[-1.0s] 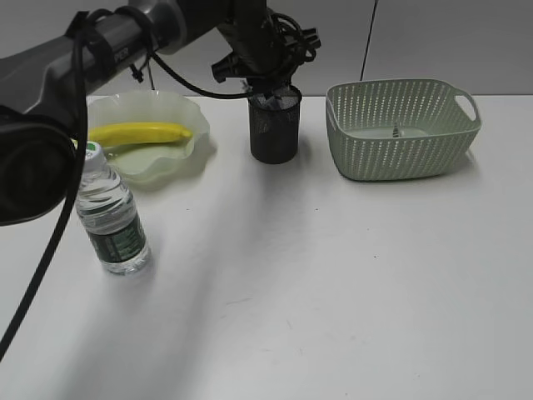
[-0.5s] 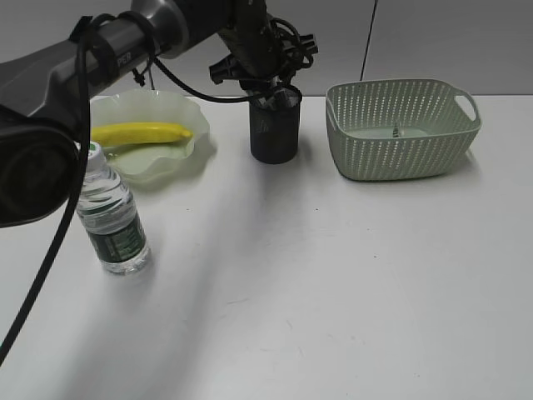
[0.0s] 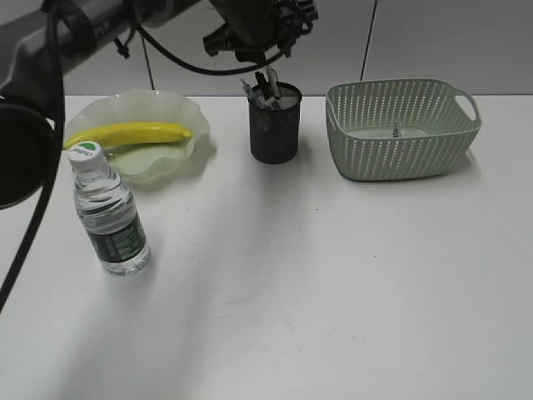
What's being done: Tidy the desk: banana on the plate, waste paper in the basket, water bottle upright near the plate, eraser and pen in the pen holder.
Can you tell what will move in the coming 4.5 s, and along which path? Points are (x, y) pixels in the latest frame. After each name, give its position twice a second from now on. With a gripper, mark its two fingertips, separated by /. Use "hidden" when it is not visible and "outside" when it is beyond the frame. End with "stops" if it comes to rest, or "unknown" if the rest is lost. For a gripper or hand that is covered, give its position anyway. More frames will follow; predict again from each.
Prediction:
robot's left gripper: (267, 61)/(287, 54) outside outside outside outside stops

